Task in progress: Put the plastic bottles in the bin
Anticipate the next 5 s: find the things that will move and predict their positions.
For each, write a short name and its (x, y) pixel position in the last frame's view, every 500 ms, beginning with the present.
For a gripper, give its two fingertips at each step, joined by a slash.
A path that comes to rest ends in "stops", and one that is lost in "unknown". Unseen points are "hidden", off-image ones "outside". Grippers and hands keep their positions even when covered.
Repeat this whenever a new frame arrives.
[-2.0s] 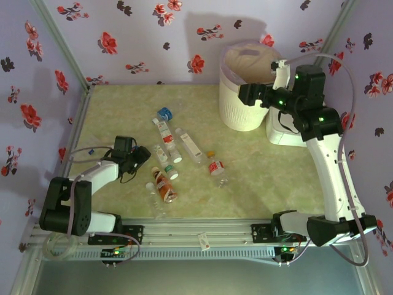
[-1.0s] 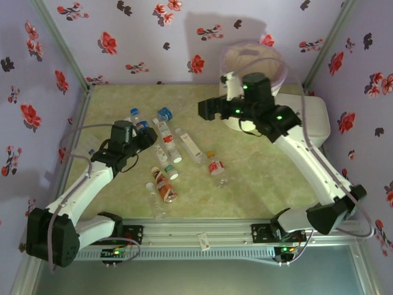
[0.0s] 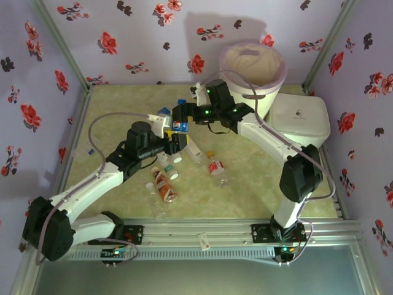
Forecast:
Pepsi bottle with blue cap: (180, 122) (179, 121) (193, 99) (233, 68) (268, 51) (260, 69) hidden hidden hidden hidden hidden
robot's left gripper: (178, 133)/(188, 136) (177, 132)/(187, 135) (167, 131)/(185, 134) (152, 145)/(171, 144) (147, 150)/(167, 148) (140, 154)/(160, 152) (140, 156)/(160, 153) (140, 153)/(162, 152) (139, 128)/(161, 129) (152, 110)/(171, 113) (155, 116)/(171, 118)
robot's right gripper: (172, 116)/(185, 118) (173, 114)/(181, 116) (183, 91)/(190, 92) (223, 59)/(234, 59) (262, 41)/(273, 44) (253, 63)/(263, 65) (248, 81)/(257, 83) (244, 83)/(260, 86) (249, 63)/(268, 65) (245, 80)/(265, 80) (250, 91)/(270, 90)

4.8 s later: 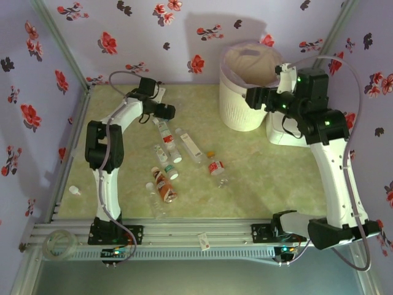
blue-label bottle with white cap: (170, 111) (169, 111) (169, 110) (159, 97) (166, 106) (177, 118) (181, 118) (188, 109) (221, 78) (258, 57) (257, 68)
robot's left gripper: (154, 111)/(171, 114) (158, 118)/(171, 120) (160, 117)/(170, 119) (146, 101)/(158, 102) (160, 121)/(170, 120) (175, 130)/(183, 129) (177, 130)/(185, 129) (174, 130)/(187, 128) (156, 142)/(173, 137) (144, 159)/(162, 153) (140, 164)/(158, 157)
robot's right gripper: (249, 92)/(269, 91) (248, 94)/(268, 94) (249, 97)/(269, 97) (235, 98)/(254, 96) (195, 103)/(210, 103) (179, 109)/(193, 111) (180, 108)/(189, 110) (185, 103)/(194, 104) (216, 66)/(228, 66) (254, 47)/(268, 46) (253, 59)/(265, 59)

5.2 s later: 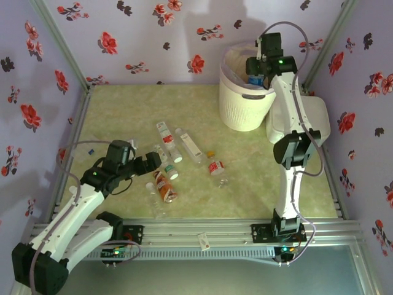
clear unlabelled bottle: (155, 201) (155, 201) (155, 201) (155, 201) (155, 201) (155, 200) (155, 200) (154, 167) (171, 129) (189, 123) (192, 122)
robot's left gripper: (139, 166)/(158, 159) (139, 169)/(157, 162) (139, 169)/(157, 162) (138, 172)/(157, 163) (139, 195)/(154, 183) (149, 215)/(163, 203) (155, 209)/(163, 201) (153, 177)/(161, 172) (169, 139)/(176, 137) (187, 131)/(192, 132) (188, 131)/(193, 132)
robot's right gripper: (251, 67)/(263, 67) (250, 80)/(260, 80) (247, 85)/(261, 85) (246, 75)/(265, 76) (244, 61)/(266, 59) (242, 63)/(265, 60) (244, 63)/(267, 60) (238, 71)/(259, 69) (211, 107)/(228, 107) (195, 108)/(208, 111) (184, 115)/(193, 117)

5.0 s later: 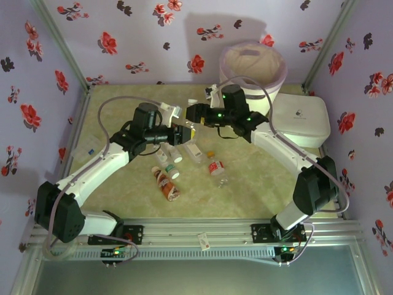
clear unlabelled bottle: (192, 122) (192, 121) (210, 93) (247, 61) (256, 59) (255, 69) hidden hidden hidden hidden hidden
robot's left gripper: (188, 131)/(193, 132) (186, 130)/(197, 133) (175, 135)/(189, 138) (146, 153)/(164, 150) (141, 171)/(158, 164) (143, 184)/(159, 174) (148, 188)/(162, 177) (151, 190)/(164, 178) (158, 194)/(171, 183) (165, 201)/(177, 189) (167, 195)/(174, 186)
robot's right gripper: (184, 115)/(193, 117) (186, 114)/(193, 116) (203, 86)/(213, 86) (245, 52)/(255, 54) (250, 51)/(260, 53) (246, 71)/(255, 72) (242, 83)/(253, 85) (242, 79)/(258, 81) (251, 59)/(271, 61) (250, 61)/(270, 61) (250, 65)/(270, 65)

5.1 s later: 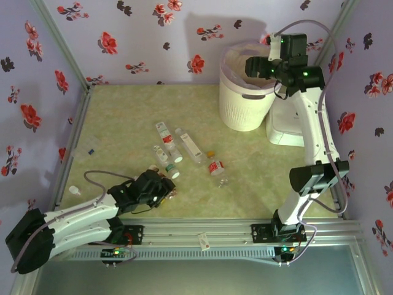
brown-label bottle: (164, 183) (152, 172) (141, 136) (170, 117) (181, 121) (192, 125) (192, 124) (201, 105) (246, 66) (248, 69) (250, 72)
robot's left gripper: (166, 195)/(173, 187) (156, 186)/(163, 177) (144, 154)/(153, 147) (166, 134)/(176, 133) (182, 137)/(191, 139) (186, 139)/(195, 142) (185, 139)/(197, 143) (178, 142)/(194, 148) (172, 147)/(190, 149) (162, 158)/(181, 157) (155, 166)/(174, 159)
robot's right gripper: (249, 65)/(269, 65) (244, 69)/(263, 68) (221, 88)/(238, 86) (198, 117)/(211, 118) (187, 114)/(198, 117) (188, 113)/(195, 115) (189, 111)/(194, 113) (198, 93)/(205, 93) (243, 54)/(251, 54) (262, 49)/(270, 50) (252, 65)/(260, 65)

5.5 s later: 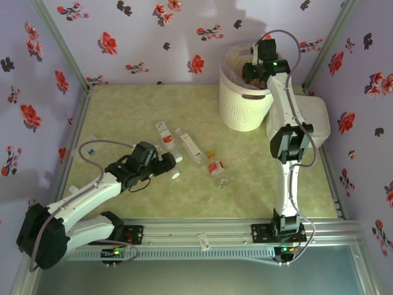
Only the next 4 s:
brown-label bottle: (252, 76) hidden (257, 84) (257, 84) (257, 84) hidden hidden hidden (257, 84)
green-label bottle with white cap: (166, 162) (166, 162) (166, 162) (166, 162) (165, 162) (161, 163) (161, 146) (174, 131) (187, 128)
robot's left gripper: (154, 170)/(172, 161) (153, 170)/(172, 162) (155, 173)/(172, 162) (165, 177)/(177, 166) (167, 178)/(176, 168) (167, 177)/(173, 171) (168, 164)/(174, 159) (172, 142)/(180, 142) (185, 144)/(193, 146)
robot's right gripper: (246, 73)/(254, 73) (242, 82)/(256, 82) (246, 62)/(266, 62) (247, 62)/(270, 60) (248, 65)/(272, 62) (246, 67)/(270, 65) (244, 67)/(266, 65) (218, 95)/(236, 93) (192, 111)/(207, 113)

